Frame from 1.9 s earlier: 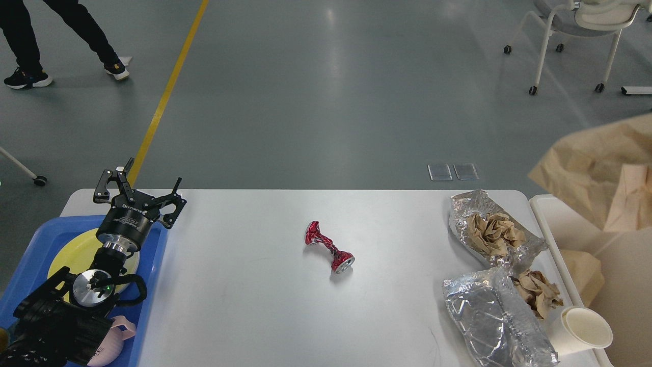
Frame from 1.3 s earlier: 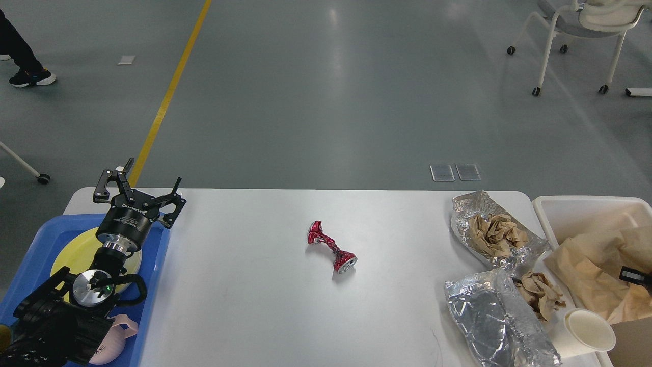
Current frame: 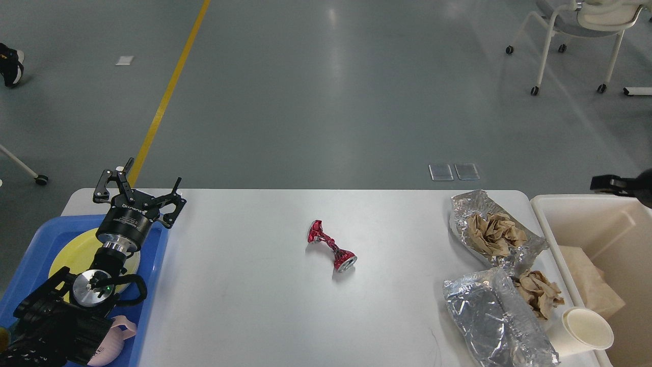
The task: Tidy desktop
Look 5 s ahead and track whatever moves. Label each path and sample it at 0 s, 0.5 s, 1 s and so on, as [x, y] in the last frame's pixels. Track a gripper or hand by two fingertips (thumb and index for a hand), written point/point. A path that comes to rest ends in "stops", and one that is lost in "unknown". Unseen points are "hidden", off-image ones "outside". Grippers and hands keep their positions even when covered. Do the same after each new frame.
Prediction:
brown paper bag: [590, 281] [586, 275] [582, 272] stops
aluminium foil tray: [498, 320] [498, 320] [498, 320] [498, 320] [498, 320] [498, 320] [500, 321] [496, 266] [577, 139] [644, 213] [630, 286]
hand on the right: outside outside outside outside outside outside outside outside outside [63, 2]/[67, 5] [91, 14]/[95, 21]
robot's right gripper: [600, 187]/[650, 196] [483, 167]/[532, 166] [485, 120]/[538, 122] [508, 247]/[552, 247] [494, 286]/[534, 288] [496, 303]/[519, 303] [510, 302]/[510, 302] [522, 265]/[522, 265] [608, 121]/[608, 121] outside outside

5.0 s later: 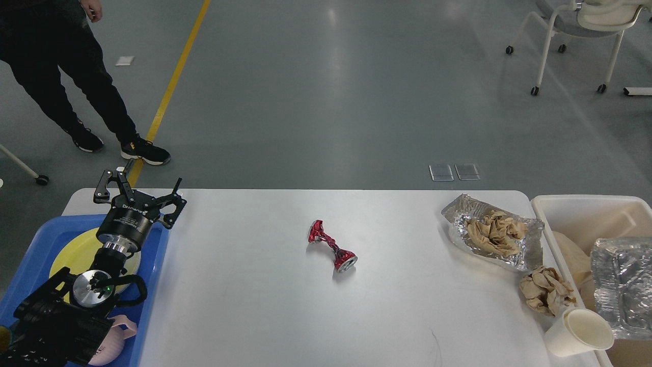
foil tray with crumpled paper: [494, 232] [494, 232] [494, 232] [494, 232] [494, 232] [494, 232] [494, 232] [491, 228] [509, 181] [537, 70] [579, 142]
hand on the left: outside [15, 55]/[11, 60] [106, 65]/[102, 71] [194, 69]/[191, 75] [146, 98]/[142, 104] [211, 85]/[207, 91] [266, 102]/[262, 109] [374, 139]/[371, 148] [310, 163]/[303, 172] [347, 139]/[341, 146] [363, 114]/[356, 120]
hand on the right: [91, 14]/[95, 21] [143, 17]/[147, 23] outside [199, 9]/[203, 15] [246, 35]/[249, 41] [309, 46]/[313, 54] [325, 48]/[326, 55] outside [428, 80]/[429, 88] [489, 128]/[488, 137] [491, 143]/[491, 152]
robot's right gripper: outside [632, 239]/outside [530, 132]/[584, 144] [527, 145]/[578, 150] [528, 223]/[570, 227] [518, 241]/[559, 247] [531, 249]/[546, 252] [527, 249]/[527, 249] [554, 192]/[554, 192] [609, 61]/[609, 61] outside

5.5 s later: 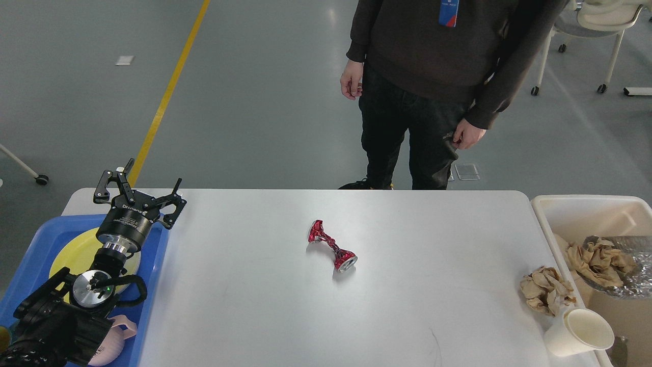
foil tray with crumpled paper: [617, 265] [615, 270] [621, 281] [621, 349] stops
crumpled brown paper ball: [547, 291] [547, 291] [547, 291] [547, 291] [547, 291] [547, 291] [547, 291] [545, 287] [542, 284] [548, 261] [606, 168]
hand on the left: [360, 92]/[354, 98] [331, 59]/[326, 65] [309, 121]/[303, 127] [228, 125]/[222, 131] [259, 135]/[252, 143] [158, 111]/[151, 118] [39, 109]/[46, 117] outside outside outside [4, 34]/[1, 39]
hand on the right: [455, 139]/[458, 147] [414, 125]/[419, 133] outside outside outside outside [147, 25]/[154, 34] outside outside outside outside
robot's right gripper: outside outside [651, 254]/outside [634, 184]/outside [505, 146]/[562, 147] [538, 200]/[594, 196] [561, 264]/[607, 262] [534, 283]/[577, 286] [534, 288]/[549, 288] [532, 270]/[532, 270] [584, 133]/[584, 133]

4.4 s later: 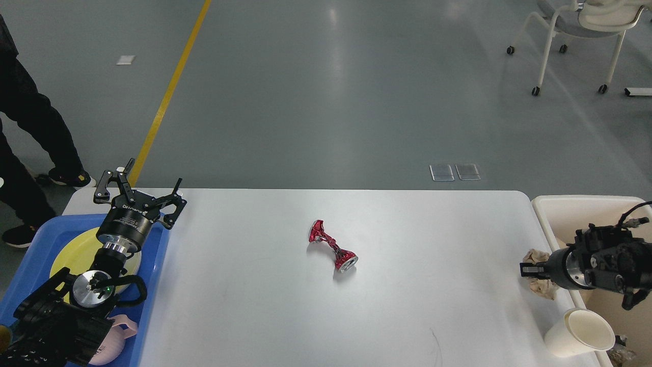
crumpled brown paper ball: [542, 273] [600, 174] [646, 133] hidden hidden hidden hidden hidden hidden hidden hidden
robot's right gripper: [531, 276]/[531, 276] [579, 151]/[579, 151] outside outside [615, 274]/outside [596, 230]/[646, 238] [515, 110]/[571, 118] [571, 258]/[626, 266] [579, 306]/[628, 308] [585, 321]/[634, 324] [598, 327]/[598, 327]

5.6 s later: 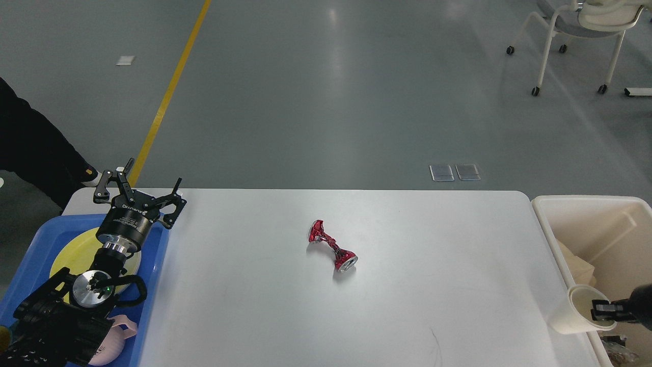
white paper cup: [582, 310] [634, 116] hidden [631, 307] [600, 303] [606, 311] [606, 311] hidden hidden hidden hidden
hand on the left: outside outside [3, 71]/[1, 79] [7, 70]/[3, 79] [36, 73]/[30, 81] [10, 67]/[4, 75] [8, 63]/[2, 71] outside outside outside [181, 180]/[174, 191]
hand on the right: outside outside outside outside outside outside outside outside [60, 58]/[66, 64] [102, 71]/[107, 78] [210, 81]/[214, 88]
robot's right gripper: [596, 301]/[596, 301] outside outside [634, 298]/outside [614, 234]/outside [460, 126]/[508, 121] [310, 191]/[348, 174] [314, 208]/[349, 197] [308, 204]/[342, 197] [309, 203]/[343, 196] [321, 222]/[354, 219]

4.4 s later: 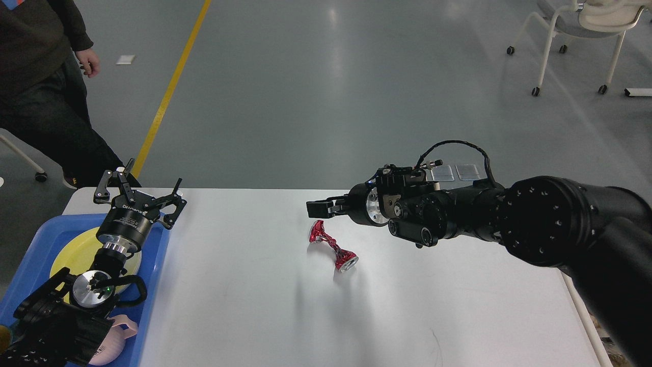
crushed red can: [332, 247] [332, 247] [332, 247] [343, 254] [354, 261] [361, 267] [444, 214] [562, 151] hidden [640, 285] [606, 316]
hand on the left: outside [160, 174]/[154, 185] [304, 212]/[296, 228] outside outside outside outside [556, 57]/[543, 58] [528, 80]/[516, 85] [478, 97]/[469, 103] [416, 112]/[407, 118]
hand on the right: [86, 69]/[91, 76] [191, 79]/[195, 87] [319, 88]/[320, 96] [430, 111]/[434, 118] [540, 135]/[547, 141] outside outside outside [613, 185]/[620, 193] [609, 181]/[619, 189] [585, 163]/[599, 167]
robot's right gripper: [309, 203]/[343, 196] [318, 222]/[351, 218] [330, 238]/[362, 235] [334, 256]/[367, 253] [346, 255]/[366, 254] [356, 258]/[356, 258] [405, 184]/[405, 184] [511, 119]/[511, 119] outside [630, 272]/outside [598, 196]/[637, 216]

